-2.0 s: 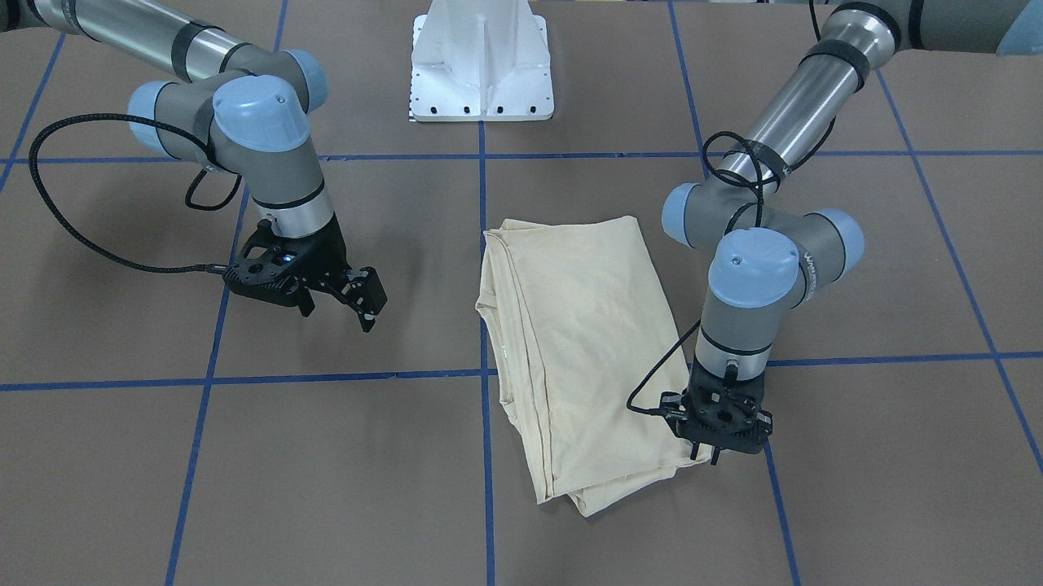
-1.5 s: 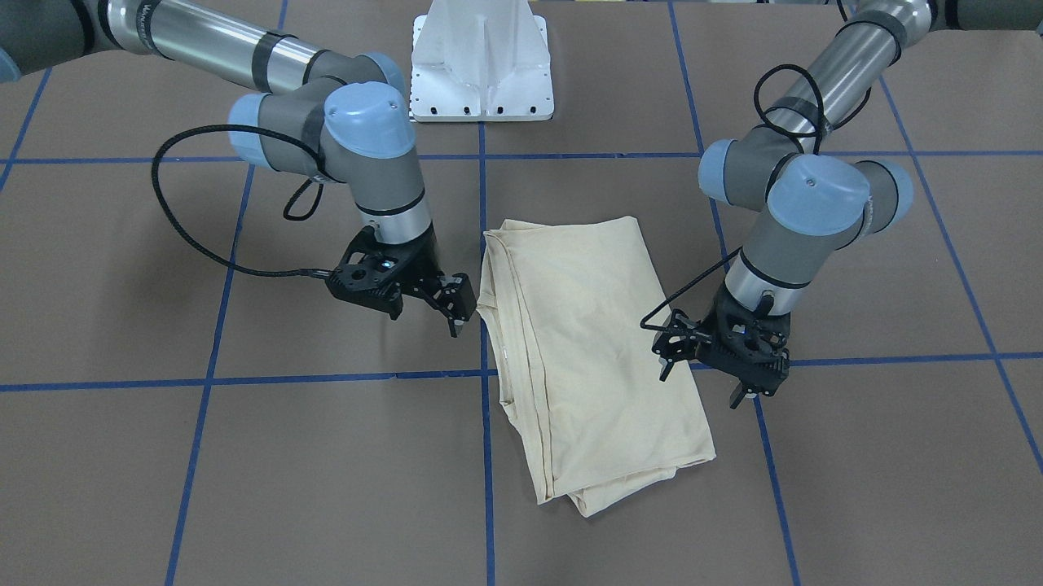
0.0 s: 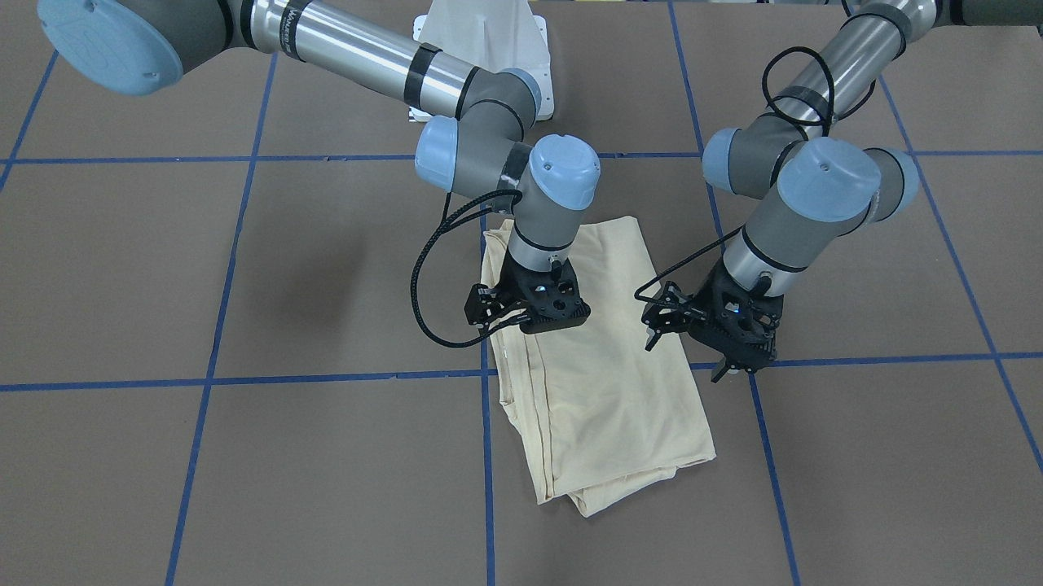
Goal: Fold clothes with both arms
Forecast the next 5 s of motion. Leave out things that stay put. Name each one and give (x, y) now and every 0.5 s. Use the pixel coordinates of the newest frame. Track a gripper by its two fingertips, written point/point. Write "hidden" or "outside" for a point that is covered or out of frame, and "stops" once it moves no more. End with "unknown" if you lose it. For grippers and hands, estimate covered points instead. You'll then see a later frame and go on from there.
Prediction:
robot's left gripper: (710, 377)/(651, 348) (710, 377)/(651, 348) (710, 377)/(651, 348) (711, 377)/(652, 348) (713, 376)/(654, 347) (715, 337)/(656, 314) (665, 260)/(614, 250) (650, 246)/(606, 240) (641, 244)/(614, 241) (639, 241)/(612, 238) (631, 240)/(618, 238)
robot's right gripper: (537, 324)/(483, 333) (531, 324)/(480, 334) (516, 328)/(465, 338) (478, 328)/(427, 339) (455, 328)/(400, 339) (468, 316)/(408, 322) (454, 303)/(394, 301) stops

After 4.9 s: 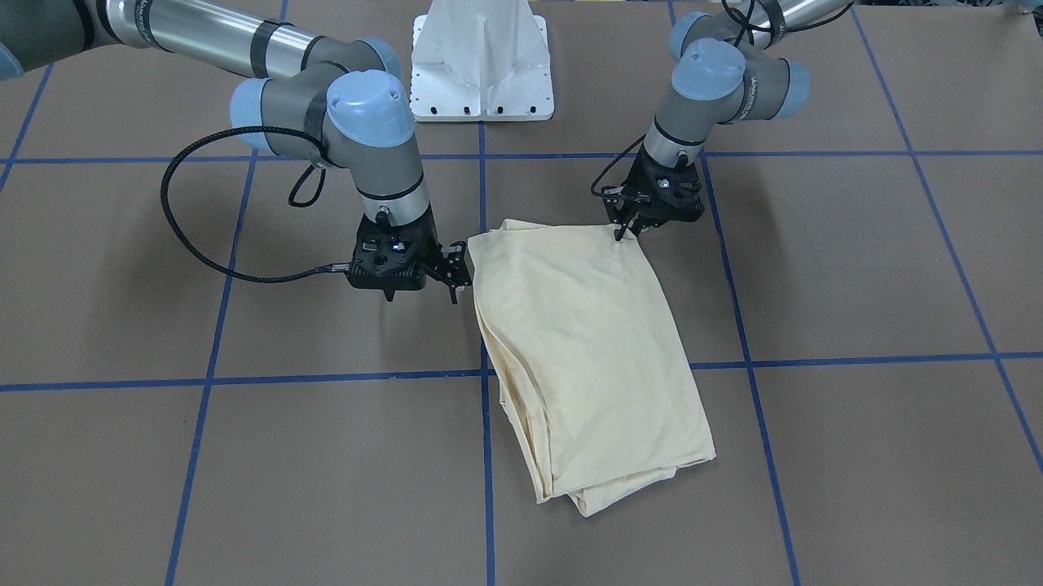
cream folded garment: (587, 356) (587, 356) (587, 356) (587, 356) (587, 356) (587, 356) (587, 356) (588, 356) (588, 355) (567, 315) (541, 268)
robot's left gripper: (634, 240)/(615, 238) (625, 239)/(624, 239) (624, 239)/(623, 238) (623, 238)/(623, 238) (622, 237)/(622, 237) (622, 236)/(621, 236) (621, 235)/(621, 235) (620, 234)/(620, 234) (618, 231)/(617, 231) (604, 209)/(603, 209) (570, 139)/(569, 139)
robot's right gripper: (453, 300)/(394, 298) (474, 285)/(418, 278) (494, 272)/(446, 255) (519, 274)/(478, 250) (522, 264)/(486, 240) (521, 262)/(490, 241) (525, 266)/(497, 245) (522, 262)/(508, 251) (518, 256)/(517, 255) (505, 229)/(504, 228) (478, 132)/(476, 131)

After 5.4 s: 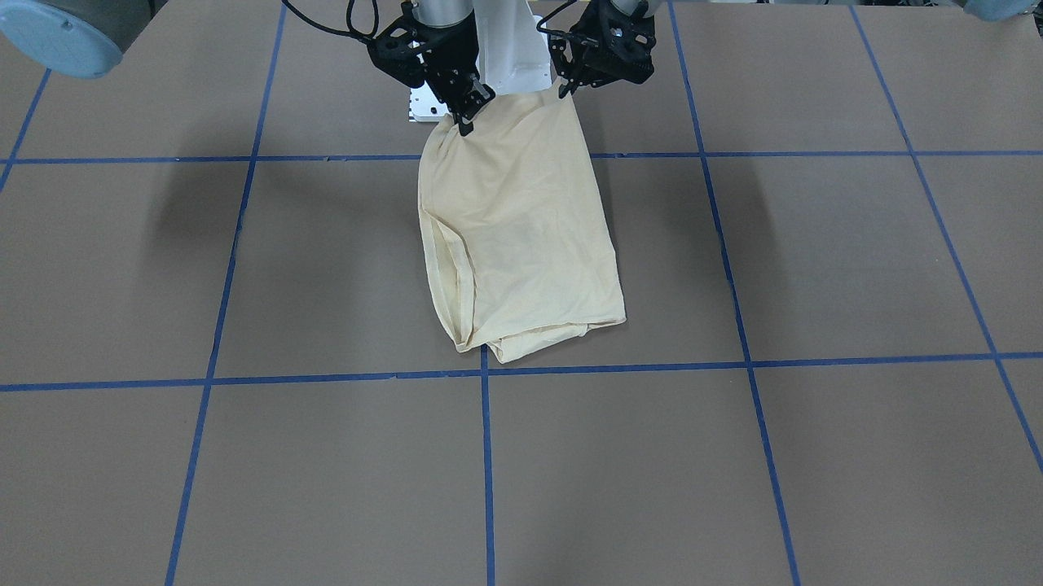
cream folded garment: (518, 226) (519, 244) (522, 274) (524, 288) (526, 291) stops
robot's left gripper: (564, 99)/(563, 98) (559, 138)/(559, 137) (579, 206)/(578, 206) (599, 266)/(598, 266) (611, 292)/(610, 292) (630, 306)/(609, 303) (716, 324)/(654, 301) (728, 328)/(665, 303) (724, 324)/(662, 298) stops
robot's right gripper: (465, 134)/(463, 133) (466, 191)/(464, 190) (486, 263)/(484, 262) (484, 282)/(482, 281) (481, 301)/(479, 300) (491, 318)/(464, 306) (543, 282)/(487, 262) (543, 271)/(489, 262) (528, 312)/(472, 308) (513, 384)/(451, 381) (495, 404)/(428, 400)

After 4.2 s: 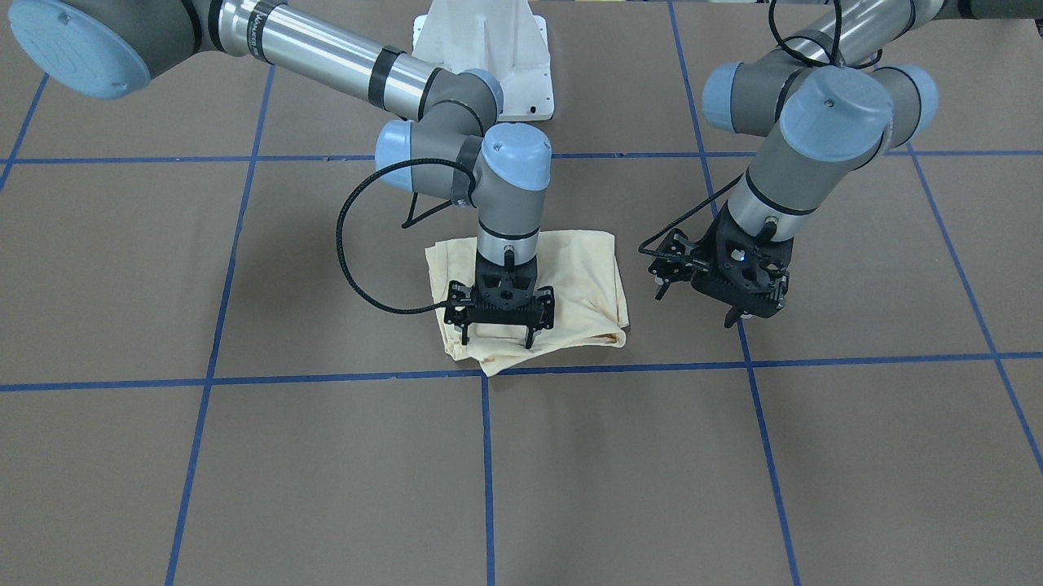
robot's left gripper: (724, 323)/(662, 297) (725, 321)/(662, 296) (738, 310)/(676, 285) (789, 287)/(726, 266) (884, 282)/(815, 269) (971, 265)/(902, 254) outside/(1025, 231) outside outside outside outside
robot's right gripper: (523, 345)/(465, 343) (506, 399)/(443, 396) (455, 399)/(388, 394) (276, 368)/(201, 367) (14, 325)/outside outside outside outside stops

